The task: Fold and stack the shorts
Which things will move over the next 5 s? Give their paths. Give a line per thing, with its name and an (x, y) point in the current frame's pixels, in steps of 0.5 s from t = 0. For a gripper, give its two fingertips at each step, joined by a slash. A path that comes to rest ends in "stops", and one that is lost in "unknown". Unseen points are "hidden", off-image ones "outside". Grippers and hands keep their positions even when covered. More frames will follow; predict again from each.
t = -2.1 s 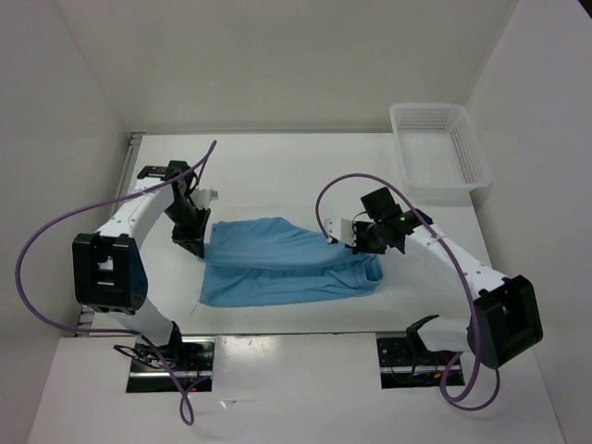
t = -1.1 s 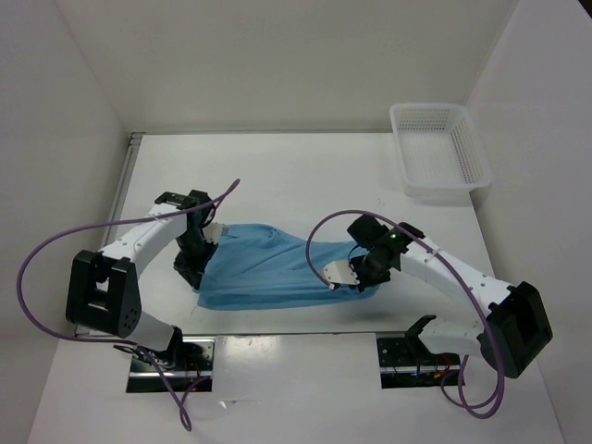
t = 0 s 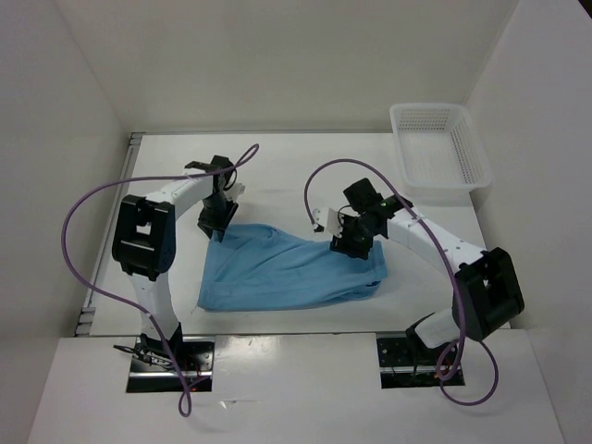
robot's left gripper: (212, 238)/(221, 241) (220, 246)/(224, 247) (214, 244)/(222, 246) (218, 250)/(218, 250) (220, 225)/(220, 225) (202, 231)/(202, 231) (203, 226)/(203, 226) (196, 221)/(206, 224) (203, 268)/(220, 281) (205, 280)/(216, 290) (208, 265)/(208, 265)
robot's right gripper: (351, 256)/(353, 239) (353, 260)/(356, 243) (354, 260)/(356, 243) (354, 260)/(356, 243) (356, 263)/(357, 245) (352, 251)/(357, 234) (365, 213)/(378, 199) (373, 238)/(381, 226) (369, 260)/(375, 241) (364, 260)/(369, 241) (359, 238)/(359, 238)

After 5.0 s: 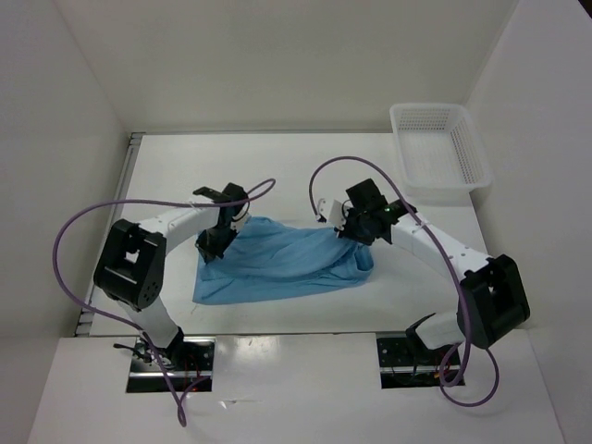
blue shorts: (278, 262) (278, 261) (278, 263) (279, 263) (279, 263) (279, 263) (279, 263) (292, 237) (303, 212) (305, 214) (317, 208)
robot's left gripper: (207, 262)/(207, 262) (202, 263)/(202, 263) (205, 277)/(205, 277) (203, 275)/(207, 278) (225, 227)/(238, 234) (269, 251)/(279, 260) (267, 257)/(277, 266) (266, 228)/(277, 235) (267, 220)/(282, 228) (250, 220)/(266, 229) (233, 205)/(251, 210)
robot's right gripper: (357, 235)/(357, 235) (351, 240)/(351, 239) (369, 268)/(369, 267) (376, 264)/(378, 242) (377, 219)/(392, 204) (352, 247)/(369, 237) (355, 258)/(369, 251) (358, 220)/(361, 219) (368, 198)/(370, 197) (370, 201)/(372, 200) (387, 187)/(389, 186)

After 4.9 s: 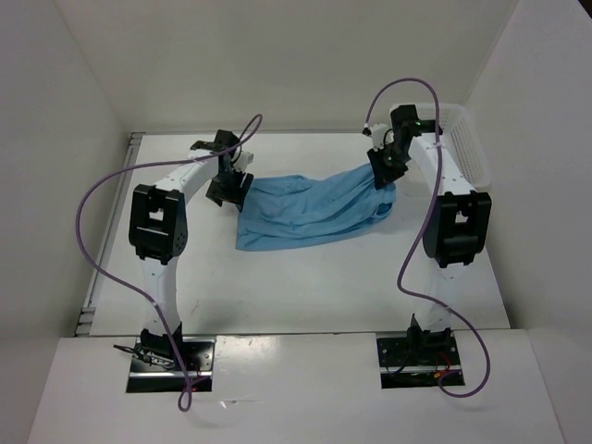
blue shorts: (312, 210) (322, 205) (307, 208) (303, 210) stops
robot's left gripper: (224, 206)/(243, 211) (254, 203)/(267, 207) (266, 203)/(266, 203) (265, 203)/(267, 203) (220, 186)/(235, 189) (277, 163)/(293, 172) (291, 207)/(306, 217) (281, 214)/(296, 225) (287, 212)/(300, 220) (282, 214)/(295, 222) (288, 218)/(288, 218)
robot's right gripper: (378, 188)/(380, 187) (362, 182)/(364, 180) (320, 181)/(323, 180) (290, 185)/(302, 178) (256, 196)/(268, 183) (346, 179)/(366, 172) (350, 205)/(368, 199) (349, 211)/(366, 205) stops

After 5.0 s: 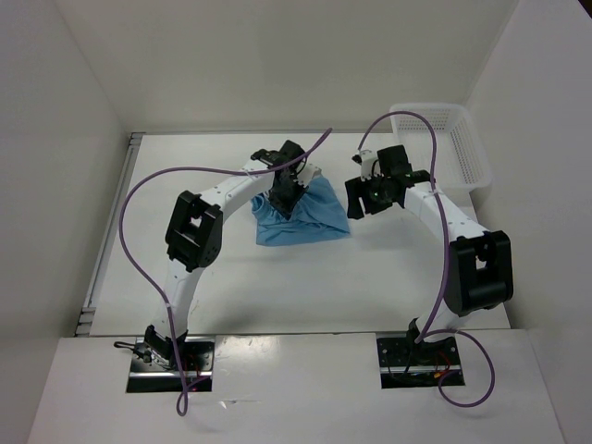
blue shorts: (300, 211) (292, 208) (282, 213) (282, 211) (283, 211) (286, 210) (288, 207) (287, 206) (285, 204) stops
robot's left gripper: (288, 218)/(288, 218) (272, 198)/(272, 198) (245, 244)/(245, 244) (228, 228)/(239, 232) (236, 235)/(249, 236) (245, 246)/(245, 246) (245, 250)/(245, 250) (240, 242)/(251, 243) (236, 196)/(253, 196) (244, 198)/(250, 199) (245, 183)/(247, 183)
robot's right gripper: (348, 215)/(365, 209) (345, 222)/(362, 215) (337, 226)/(352, 217) (325, 202)/(341, 194) (305, 182)/(322, 179) (311, 187)/(311, 187) (309, 169)/(309, 169) (305, 172)/(323, 172) (323, 196)/(339, 190) (322, 227)/(333, 222) (326, 231)/(326, 231)

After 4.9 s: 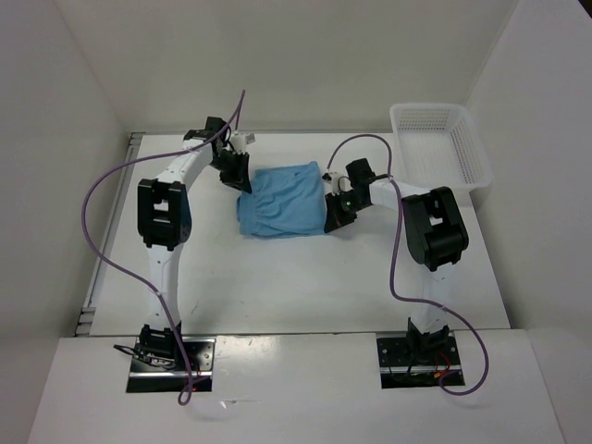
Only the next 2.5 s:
robot's left gripper: (249, 191)/(250, 191) (243, 180)/(247, 180) (236, 179)/(256, 180) (158, 166)/(184, 164) (150, 194)/(177, 190) (147, 192)/(175, 188)
robot's right gripper: (325, 231)/(325, 231) (324, 232)/(327, 231) (323, 220)/(338, 212) (407, 145)/(437, 141) (426, 177)/(461, 176) (426, 182)/(461, 182)

